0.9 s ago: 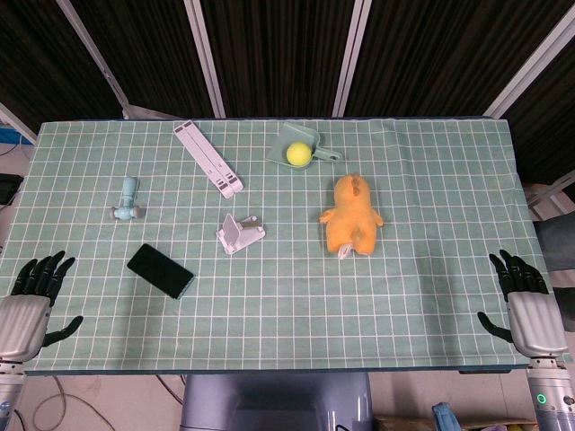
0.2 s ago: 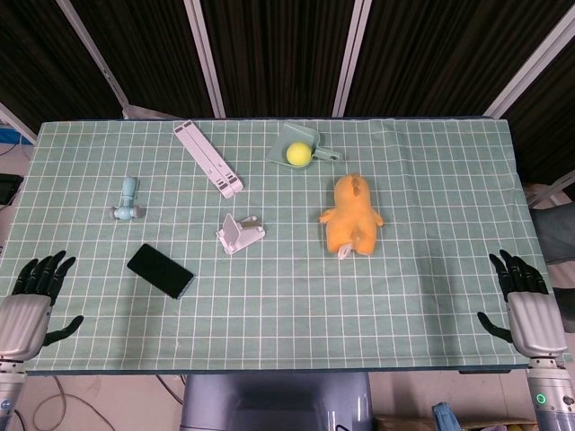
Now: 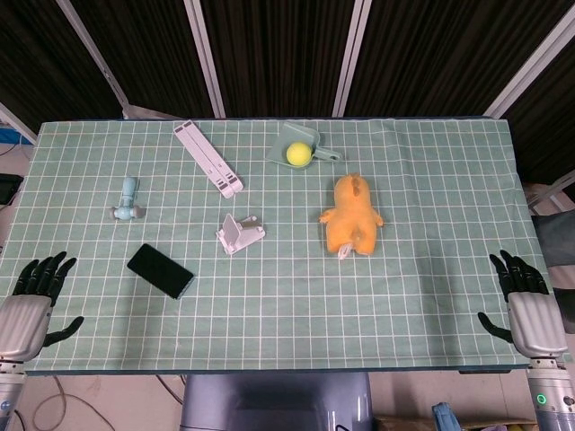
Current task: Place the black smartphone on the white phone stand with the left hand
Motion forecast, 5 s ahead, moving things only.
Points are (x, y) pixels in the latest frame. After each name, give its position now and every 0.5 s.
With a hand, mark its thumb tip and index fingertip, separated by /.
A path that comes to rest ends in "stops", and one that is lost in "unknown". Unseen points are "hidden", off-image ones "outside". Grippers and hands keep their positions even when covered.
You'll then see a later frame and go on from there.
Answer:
black smartphone: (160, 271) (160, 271) (160, 271) (160, 271) (160, 272) (159, 274) (159, 275) (161, 265) (175, 240) (204, 225) (221, 221)
left robot hand: (83, 318)/(75, 260) (97, 312)/(110, 254) (121, 282)/(147, 250) (140, 280)/(164, 254) (152, 281)/(175, 258) (155, 285)/(177, 261) (157, 287)/(177, 261) (159, 279)/(173, 248) (178, 259)/(179, 222) (210, 245)/(203, 210) (228, 241)/(219, 208)

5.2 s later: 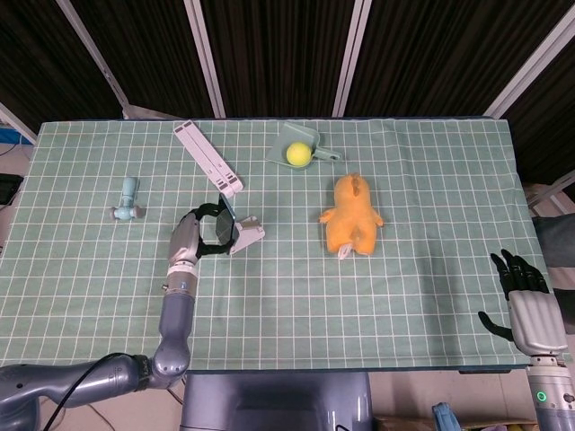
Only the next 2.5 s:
left robot hand: (233, 242)/(224, 208) (235, 242)/(226, 208) (236, 243)/(227, 210) (232, 242)/(221, 205) (227, 241)/(211, 197) (186, 245)/(171, 193)

